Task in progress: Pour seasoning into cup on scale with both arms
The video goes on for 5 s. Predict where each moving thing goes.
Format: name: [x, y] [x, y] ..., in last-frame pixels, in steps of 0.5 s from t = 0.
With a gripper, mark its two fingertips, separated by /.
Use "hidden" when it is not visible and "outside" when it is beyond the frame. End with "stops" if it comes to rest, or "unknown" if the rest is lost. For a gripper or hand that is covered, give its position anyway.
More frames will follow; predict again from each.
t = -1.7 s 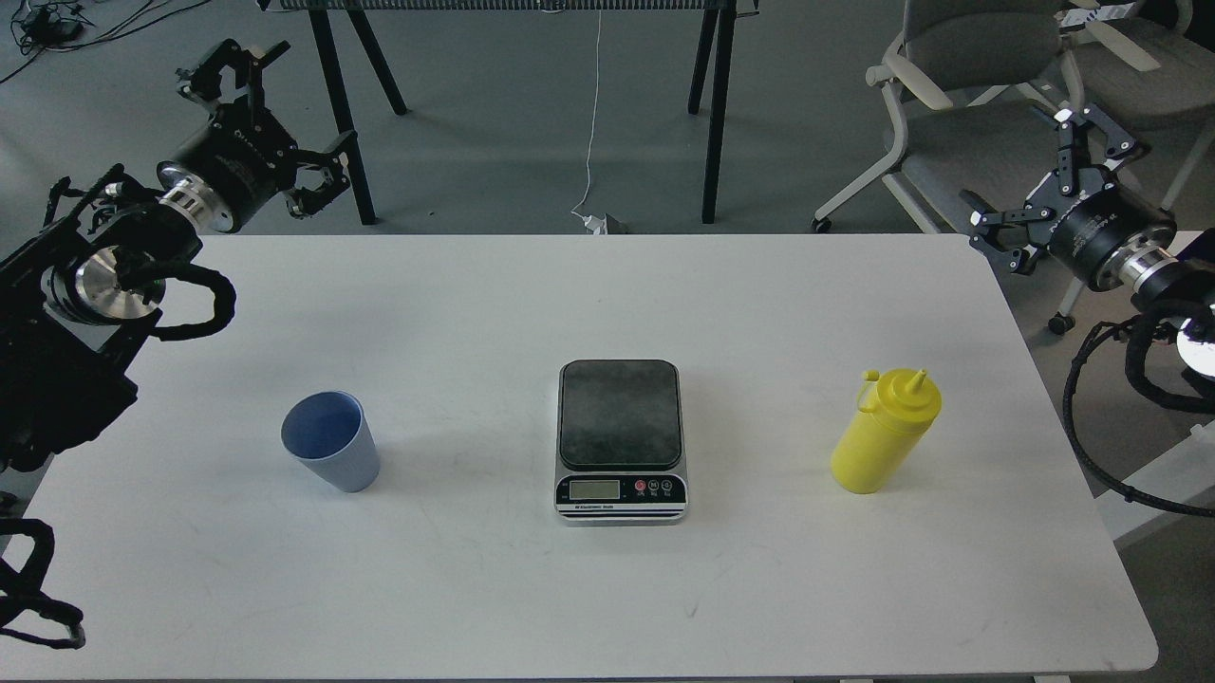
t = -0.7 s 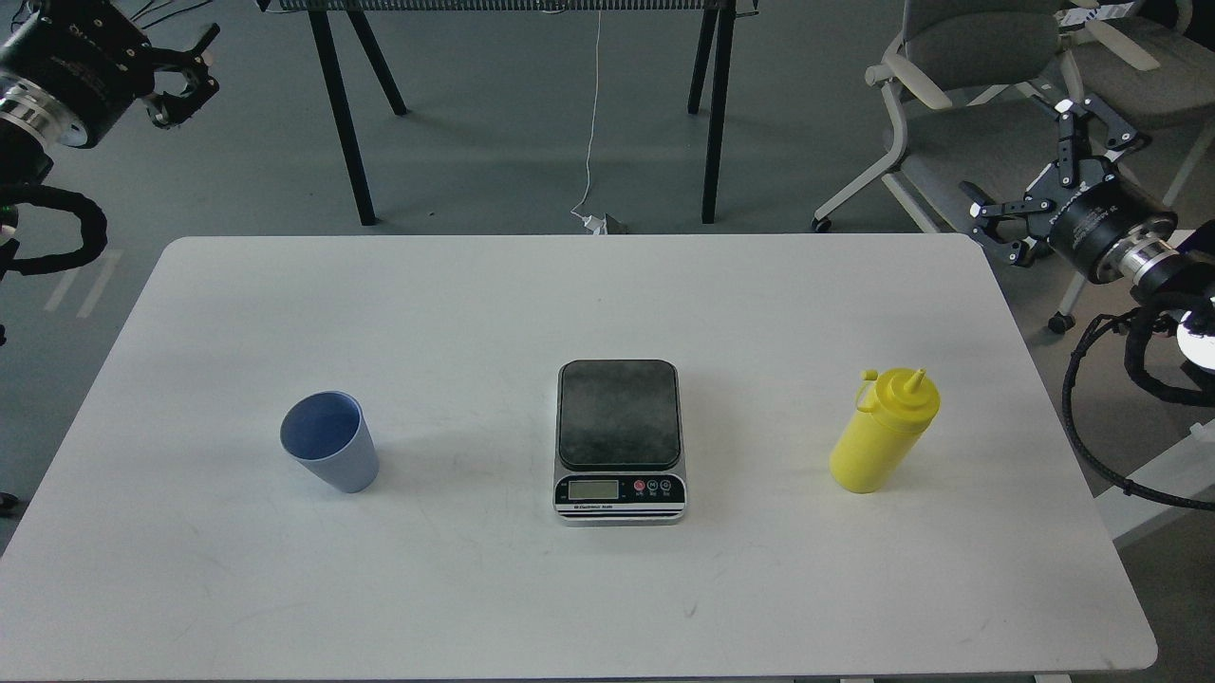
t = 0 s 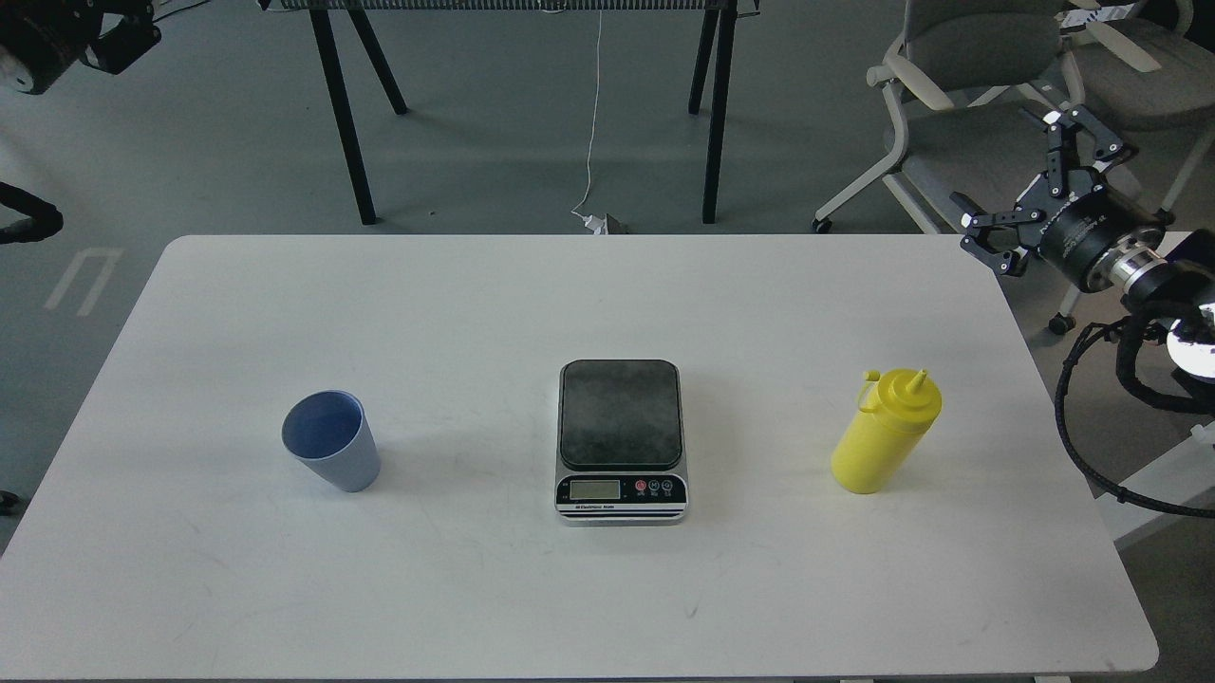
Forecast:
blue plastic cup: [332, 442] [332, 442] [332, 442] [332, 442] [332, 442] [332, 442] [332, 442] [332, 438] [331, 411] [398, 378] [527, 376]
robot's left gripper: outside [427, 127]/[370, 104] [345, 369]/[302, 306] [329, 411]/[290, 349] [335, 428]/[297, 369] [323, 441]/[290, 389] [319, 435]/[302, 408] [312, 421]/[312, 421] [316, 391]/[316, 391] [354, 360]/[354, 360] [549, 350]/[549, 350]
robot's right gripper: [1025, 111]/[961, 188] [1026, 106]/[962, 184] [1025, 110]/[961, 187] [1025, 111]/[961, 189] [1032, 116]/[967, 193] [1031, 124]/[968, 200] [1032, 134]/[969, 209] stops

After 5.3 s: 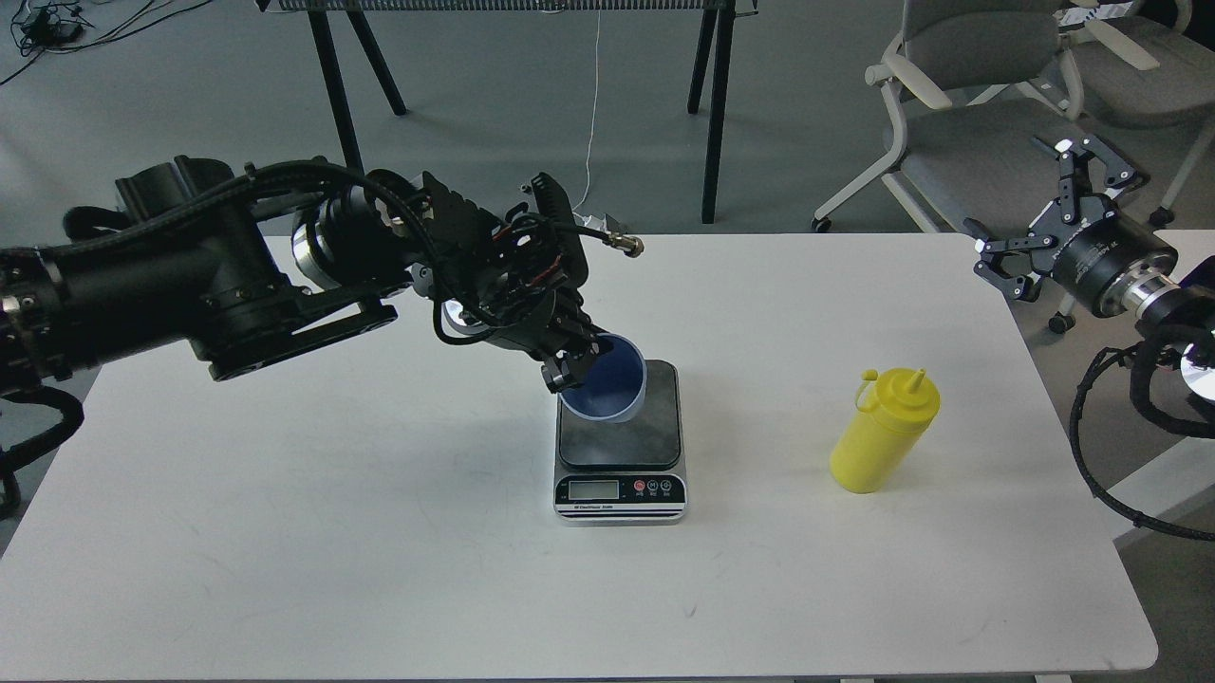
blue plastic cup: [604, 379] [623, 387] [619, 397] [623, 402] [630, 398] [625, 391] stops
robot's left gripper: [597, 358]/[597, 357] [618, 364]/[618, 363] [613, 380]/[611, 373] [612, 395]/[607, 378] [615, 403]/[606, 372] [615, 403]/[594, 348] [646, 368]/[613, 308] [686, 199]/[627, 173] outside outside/[417, 38] [444, 20]/[411, 71]
robot's right gripper: [1036, 140]/[974, 215] [1036, 147]/[974, 221] [1037, 155]/[975, 228] [1044, 157]/[981, 230] [1045, 162]/[983, 235] [1043, 162]/[980, 234] [1042, 162]/[980, 234] [1032, 150]/[970, 225] outside/[1123, 132] outside [1107, 433]/[1036, 489]

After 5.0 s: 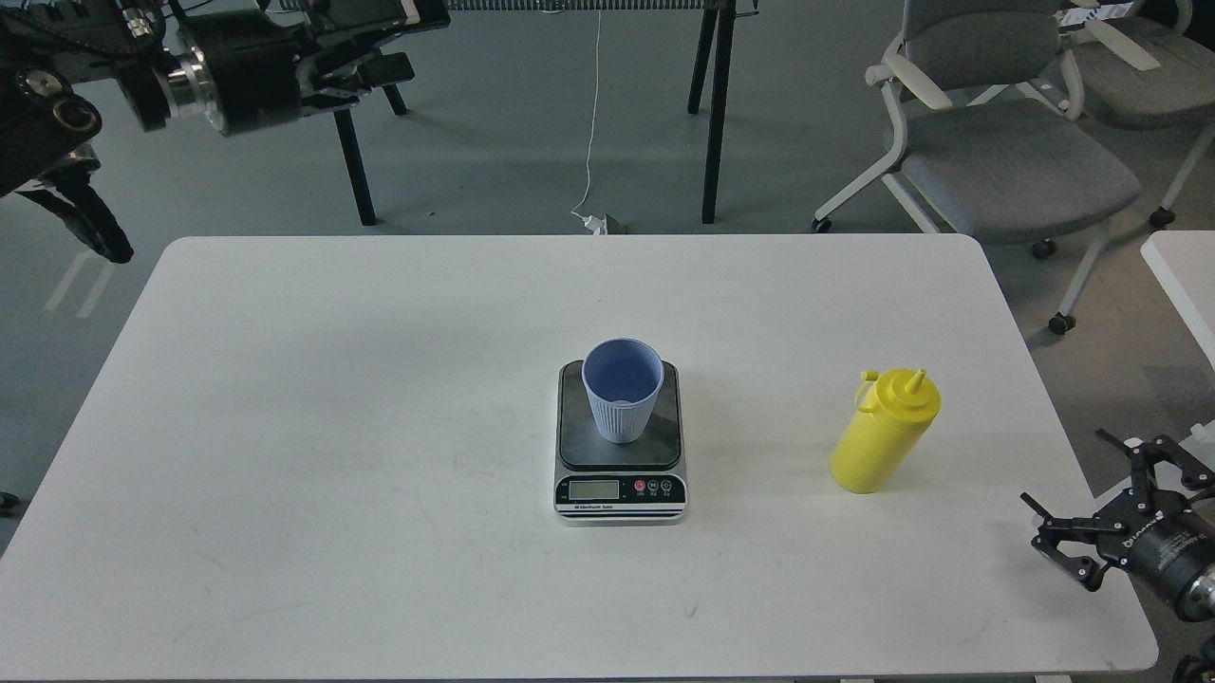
robot's left gripper: [444, 21]/[411, 71] [449, 54]/[416, 101] [477, 81]/[439, 122] [478, 93]/[440, 132] [491, 111]/[451, 145] [501, 136]/[461, 169] [500, 145]/[459, 176] [505, 155]/[464, 185] [508, 160]/[467, 190] [518, 172]/[476, 200] [516, 181]/[475, 208]
robot's right gripper: [1102, 435]/[1032, 491] [985, 475]/[930, 536] [976, 427]/[917, 488] [961, 436]/[905, 498] [1092, 419]/[1035, 485] [980, 446]/[925, 508] [919, 439]/[863, 500] [941, 417]/[882, 477] [945, 401]/[883, 459] [930, 400]/[868, 457] [911, 398]/[850, 452]

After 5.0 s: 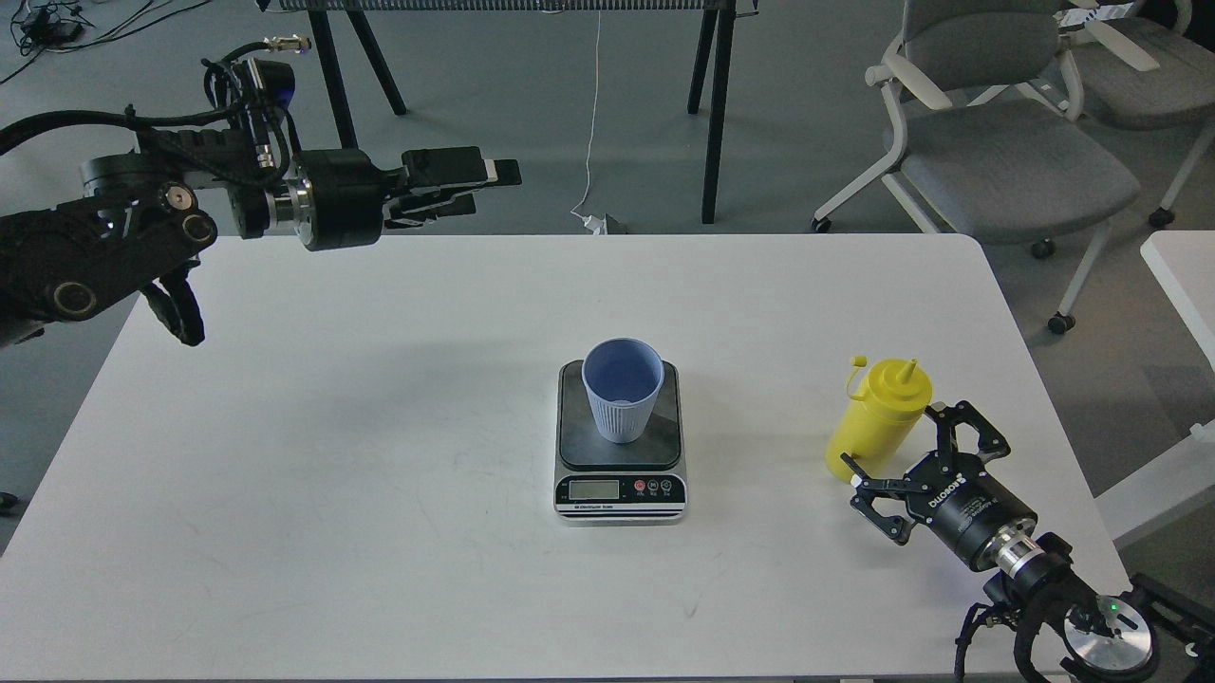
yellow squeeze bottle: [879, 419] [879, 415] [873, 410] [867, 405] [869, 393] [928, 257] [850, 119] [772, 111] [717, 128] [666, 160] [643, 177]
robot's left gripper: [516, 181]/[474, 208] [516, 184]/[474, 211] [514, 197]/[473, 224] [512, 198]/[471, 225] [511, 209]/[470, 237] [512, 203]/[472, 231] [519, 202]/[479, 231] [521, 203]/[482, 232] [522, 192]/[484, 223] [509, 200]/[474, 234] [508, 203]/[474, 237]
robot's right gripper: [910, 396]/[849, 451] [906, 395]/[848, 445] [884, 398]/[857, 420] [873, 407]/[867, 412] [877, 392]/[871, 397] [942, 238]/[936, 245] [860, 102]/[857, 110] [784, 80]/[784, 87] [714, 115]/[717, 121] [669, 150]/[672, 155] [635, 198]/[639, 202]

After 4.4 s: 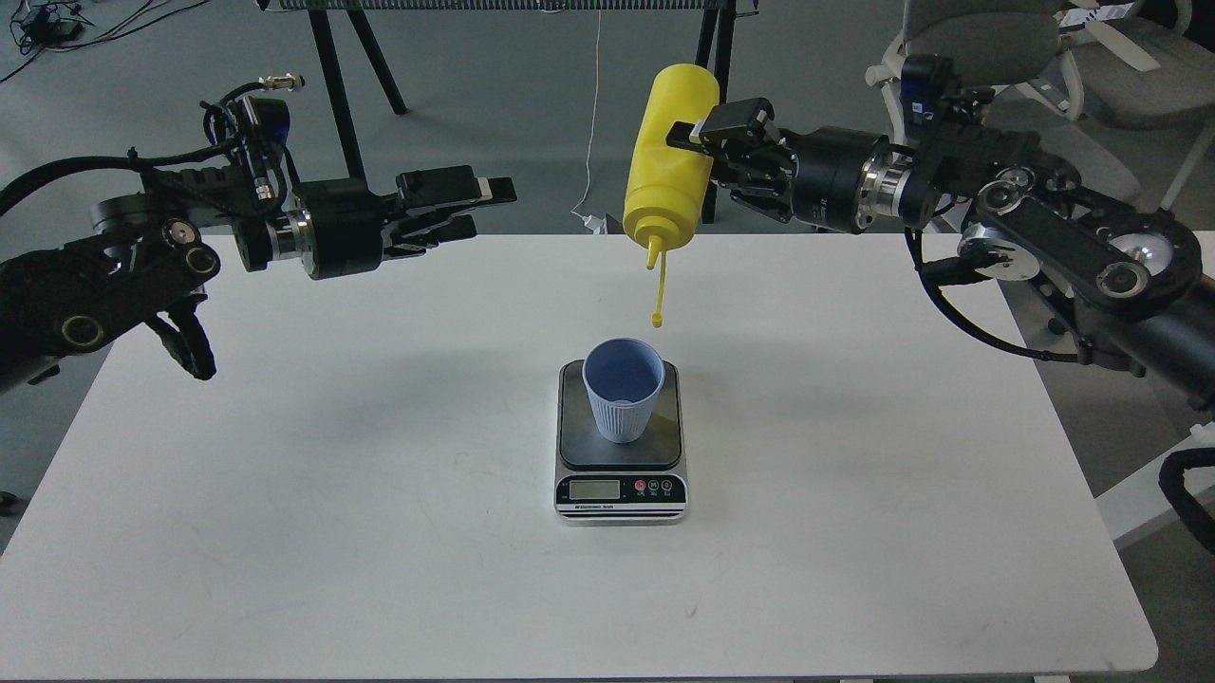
yellow squeeze bottle: [670, 157] [647, 174] [625, 190] [618, 198] [613, 201] [616, 193] [630, 148] [682, 113] [809, 150] [858, 208] [899, 298]
robot's left gripper: [511, 198]/[475, 232] [508, 204]/[474, 239] [509, 204]/[474, 239] [507, 211]/[473, 246] [507, 217]/[473, 252] [508, 214]/[475, 249] [509, 220]/[475, 255] [507, 223]/[473, 258] [513, 233]/[479, 267] [513, 245]/[478, 278] [522, 255]/[487, 287]
robot's right gripper: [676, 141]/[679, 146] [636, 192]/[640, 196] [622, 183]/[627, 187] [618, 181]/[623, 184] [610, 184]/[616, 186] [608, 187]/[614, 189] [612, 169]/[617, 171] [742, 38]/[744, 45] [966, 59]/[959, 65] [845, 219]/[838, 223] [932, 316]/[925, 318]

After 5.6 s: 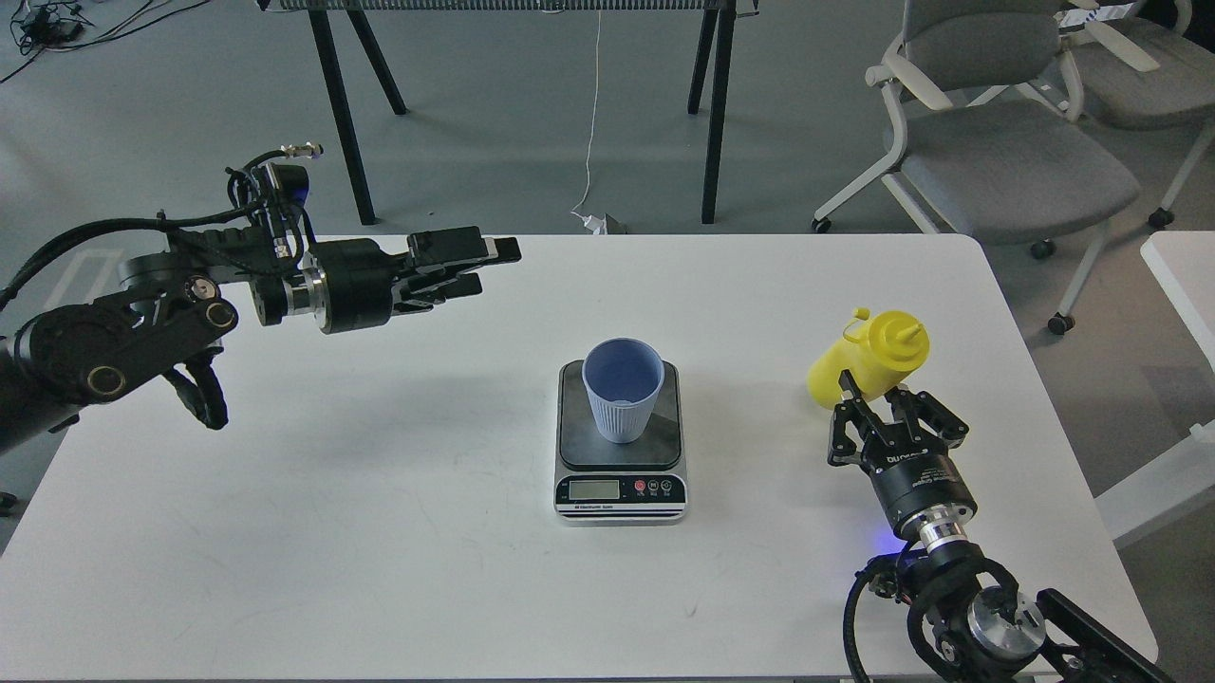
yellow squeeze bottle: [868, 359] [856, 387] [854, 398] [850, 394] stops
robot's left gripper: [517, 256]/[482, 288] [518, 257]/[483, 288] [518, 257]/[483, 289] [519, 262]/[484, 293] [519, 266]/[484, 297] [517, 265]/[482, 296] [517, 235]/[484, 270] [470, 91]/[460, 153] [380, 17]/[386, 91] [283, 20]/[303, 100] [238, 17]/[266, 99]
robot's right gripper: [869, 364]/[862, 365] [857, 396]/[848, 397] [867, 407]/[838, 411] [892, 406]/[820, 417] [893, 396]/[819, 411] [930, 465]/[852, 482] outside/[1113, 258] outside/[1030, 71] [1060, 4]/[967, 80] [1050, 12]/[962, 89] [1035, 44]/[952, 116]

